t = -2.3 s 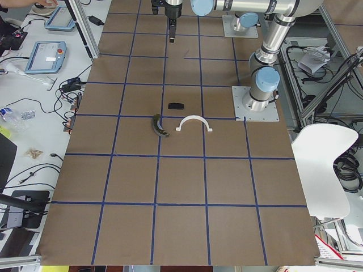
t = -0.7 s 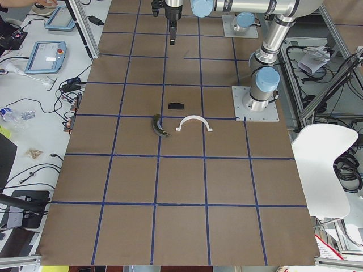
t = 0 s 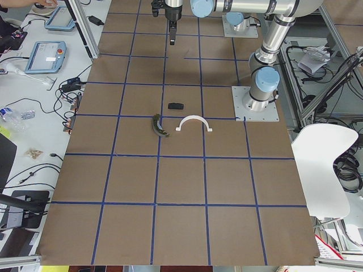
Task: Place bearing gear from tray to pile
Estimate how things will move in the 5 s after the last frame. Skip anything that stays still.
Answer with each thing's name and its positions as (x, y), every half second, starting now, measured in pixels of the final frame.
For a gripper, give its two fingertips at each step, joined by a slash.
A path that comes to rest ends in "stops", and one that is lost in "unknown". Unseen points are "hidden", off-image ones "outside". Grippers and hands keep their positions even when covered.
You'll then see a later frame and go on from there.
robot's right gripper: outside outside outside outside outside outside outside outside outside outside (158, 20)/(158, 18)

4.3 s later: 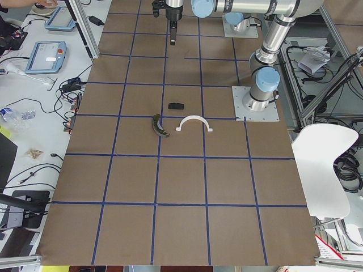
small black bearing gear: hidden hidden (159, 35) (166, 49) (172, 63) stops
robot's left gripper: (172, 45)/(172, 34) (172, 45)/(172, 34) (172, 45)/(172, 34) (172, 45)/(172, 34) (172, 46)/(172, 34) (172, 52)/(172, 40) (169, 55)/(171, 45) (169, 60)/(170, 50) (171, 66)/(172, 56) (171, 68)/(173, 59) (173, 67)/(174, 60)
robot's right gripper: outside (157, 4)/(157, 2) (161, 37)/(161, 34) (169, 57)/(170, 55) (166, 57)/(169, 50) (159, 25)/(160, 17) outside outside outside outside outside

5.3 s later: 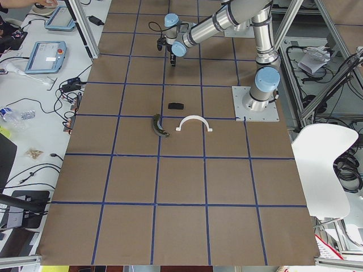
small black bearing gear: (173, 65) (170, 68) (167, 71) (168, 85) (172, 107) (177, 112) stops
small black bearing gear: hidden hidden hidden hidden hidden hidden hidden (160, 5) (158, 20) hidden hidden
robot's left gripper: (174, 66)/(175, 62) (172, 65)/(173, 62) (167, 68)/(167, 65) (169, 85)/(169, 82) (173, 107)/(174, 104) (177, 113)/(178, 110) (179, 114)/(179, 111) (177, 116)/(177, 106) (166, 104)/(167, 92) (164, 89)/(164, 77) (164, 87)/(165, 75)
robot's right gripper: outside outside outside outside outside outside outside (160, 4)/(160, 3) (159, 27)/(159, 26) (163, 48)/(164, 47) (170, 55)/(171, 54)

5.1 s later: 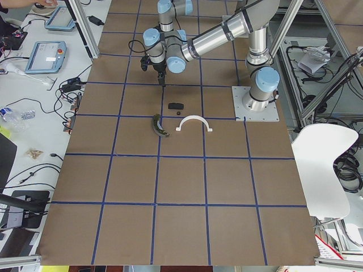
small black bearing gear: hidden hidden hidden hidden (169, 61) (169, 62) (165, 75) (162, 89) (164, 99) (166, 110) (169, 116)
robot's left gripper: (165, 86)/(165, 75) (165, 85)/(166, 74) (167, 72)/(167, 62) (168, 64)/(169, 55) (170, 64)/(170, 56) (169, 62)/(169, 59) (163, 69)/(164, 67) (162, 89)/(163, 86) (165, 110)/(166, 107) (167, 117)/(167, 113) (168, 119)/(169, 113)
robot's right gripper: (171, 55)/(172, 54) (166, 50)/(170, 44) (160, 19)/(164, 13) outside outside outside outside outside stops

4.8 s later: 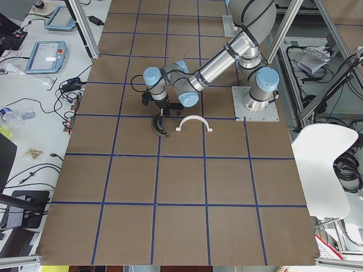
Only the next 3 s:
robot's left gripper: (168, 117)/(169, 114) (166, 118)/(168, 107) (159, 89)/(162, 78) (166, 47)/(168, 36) (175, 36)/(176, 25) (172, 33)/(173, 22) (171, 33)/(173, 22)

